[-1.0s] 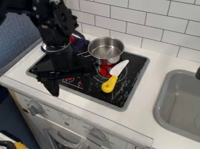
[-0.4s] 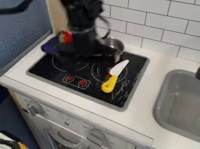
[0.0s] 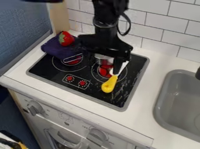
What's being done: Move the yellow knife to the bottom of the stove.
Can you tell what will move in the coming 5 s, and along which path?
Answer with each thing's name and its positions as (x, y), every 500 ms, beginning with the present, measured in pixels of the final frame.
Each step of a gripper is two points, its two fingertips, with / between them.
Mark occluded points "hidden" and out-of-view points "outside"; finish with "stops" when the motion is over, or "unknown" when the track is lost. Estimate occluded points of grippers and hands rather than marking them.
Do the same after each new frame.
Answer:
yellow-handled toy knife: (115, 77) (115, 77) (115, 77) (115, 77) (118, 76) (126, 73) (119, 70) (97, 76) (77, 79) (58, 77) (51, 72)
black robot gripper: (87, 68)/(116, 74) (93, 79)/(120, 85) (98, 83)/(124, 89) (100, 83)/(121, 89) (107, 82)/(119, 87) (114, 78)/(124, 84) (107, 70)/(112, 77) (80, 73)/(82, 82) (60, 75)/(61, 84) (42, 74)/(41, 83) (37, 69)/(36, 78)

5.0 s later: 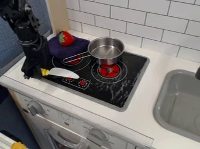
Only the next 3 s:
yellow-handled toy knife: (51, 72) (47, 75) (44, 82) stops
black robot gripper: (37, 69)/(36, 78) (35, 71)/(33, 81) (37, 70)/(32, 84) (37, 63)/(31, 79) (43, 62)/(44, 82) (54, 67)/(77, 78) (64, 60)/(92, 70)

